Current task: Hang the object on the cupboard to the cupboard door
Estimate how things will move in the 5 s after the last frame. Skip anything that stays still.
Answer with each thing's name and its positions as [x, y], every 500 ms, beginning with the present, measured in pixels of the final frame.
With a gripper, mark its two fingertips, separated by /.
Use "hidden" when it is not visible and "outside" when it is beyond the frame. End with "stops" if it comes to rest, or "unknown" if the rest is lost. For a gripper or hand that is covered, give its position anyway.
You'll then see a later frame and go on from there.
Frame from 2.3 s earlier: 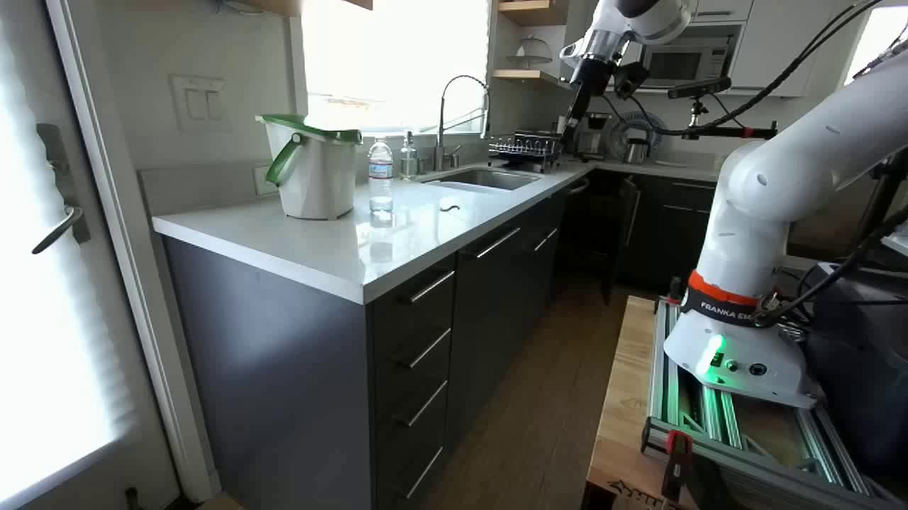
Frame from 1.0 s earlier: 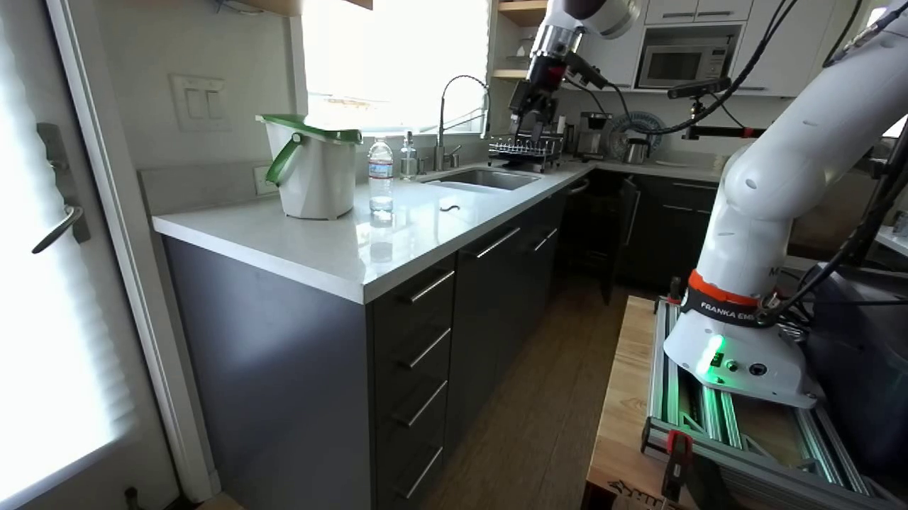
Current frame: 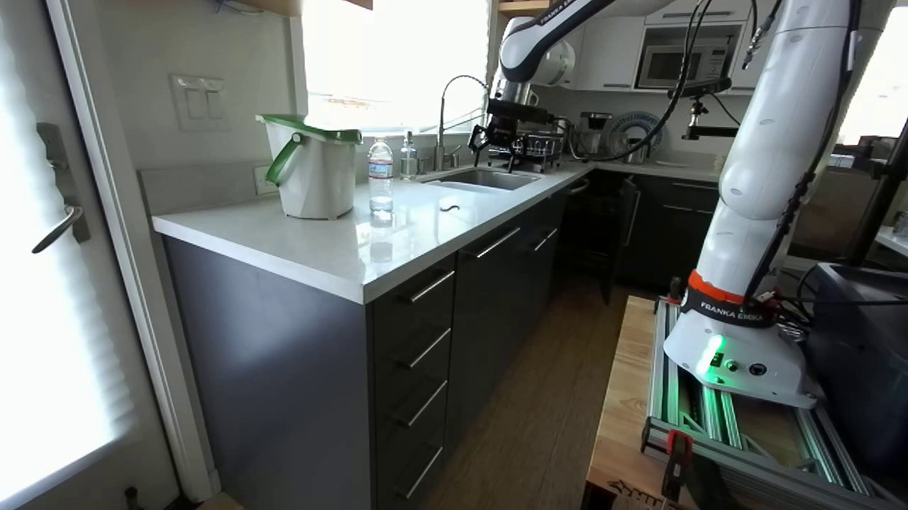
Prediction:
black S-shaped hook: [450, 208] [450, 208] [450, 208] [450, 208] [450, 208] [450, 208] [450, 208] [450, 208] [451, 208] [451, 208] [473, 202]
gripper: [509, 172]/[478, 166] [507, 175]/[476, 169] [505, 174]/[474, 169] [496, 185]/[466, 181] [489, 197]/[462, 194] [474, 205]/[463, 203] [466, 205]/[456, 204] [463, 208]/[457, 208] [462, 208]/[459, 208] [462, 208]/[461, 208] [476, 203]/[475, 203]

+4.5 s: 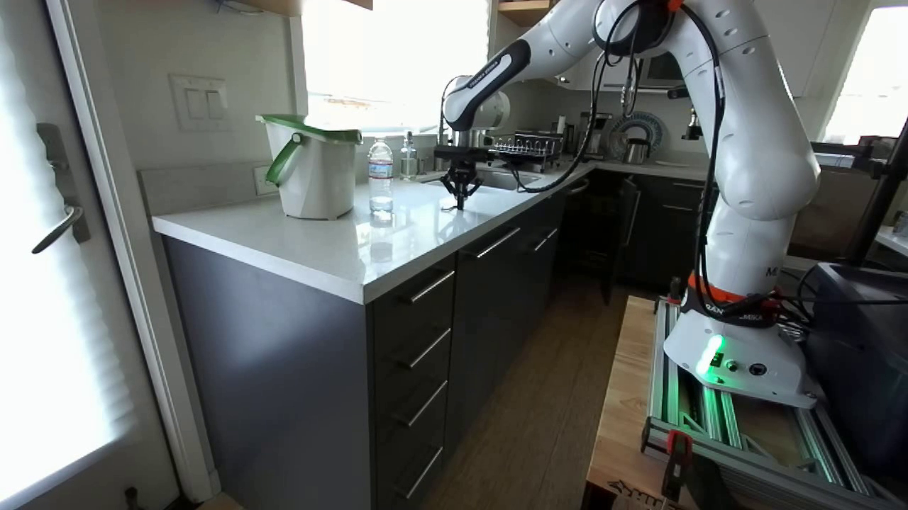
black S-shaped hook: [451, 208] [474, 202] [498, 195] [518, 203] [522, 226] [522, 241] [516, 242] [511, 242] [506, 242] [501, 240] [498, 237]
gripper: [462, 208]/[461, 208] [478, 202]/[477, 202] [507, 198]/[506, 198] [536, 207]/[535, 207] [544, 223]/[542, 222] [536, 243]/[535, 243] [534, 245]/[532, 244] [532, 247]/[531, 246] [522, 251]/[521, 251] [512, 247]/[511, 247] [511, 245]/[510, 245]

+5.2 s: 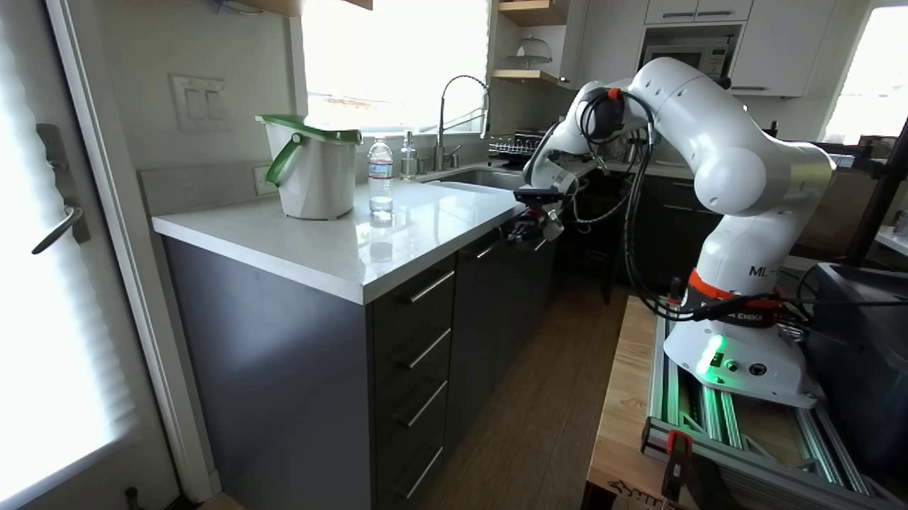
gripper: [512, 245]/[511, 245] [522, 251]/[521, 251] [521, 259]/[520, 259] [522, 253]/[521, 253] [517, 248]/[516, 248] [517, 246]/[516, 246] [516, 243]/[515, 243] [516, 242]/[514, 243] [519, 241]/[512, 244] [520, 241]/[512, 245] [540, 245]/[524, 251]

